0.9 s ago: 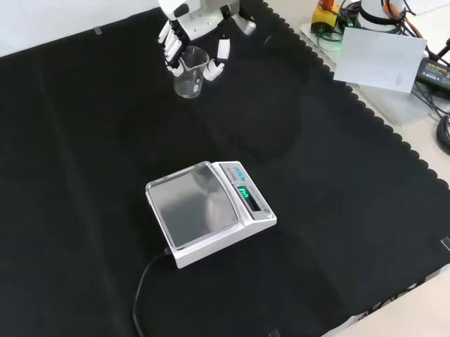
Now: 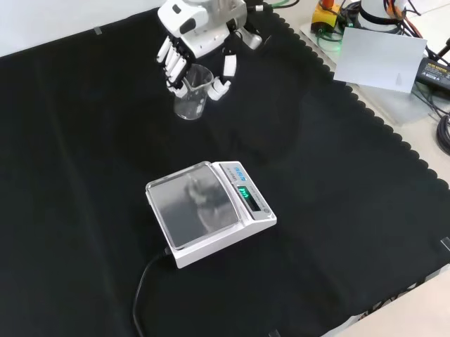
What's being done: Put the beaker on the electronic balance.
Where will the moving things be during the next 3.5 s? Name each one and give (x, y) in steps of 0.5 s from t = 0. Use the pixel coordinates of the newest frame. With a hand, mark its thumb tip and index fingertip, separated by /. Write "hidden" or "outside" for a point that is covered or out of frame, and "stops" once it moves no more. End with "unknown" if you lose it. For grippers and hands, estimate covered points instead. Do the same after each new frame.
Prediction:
clear glass beaker: (193, 92) (200, 114) (204, 132) (205, 150) (202, 166) (201, 176) (199, 180) (197, 184)
white five-fingered robot hand: (213, 95)/(182, 93) (220, 116)/(188, 116) (224, 133)/(193, 135) (225, 152)/(194, 155) (222, 166)/(192, 170) (221, 176)/(187, 181) (222, 179)/(179, 188) (223, 183)/(171, 195)

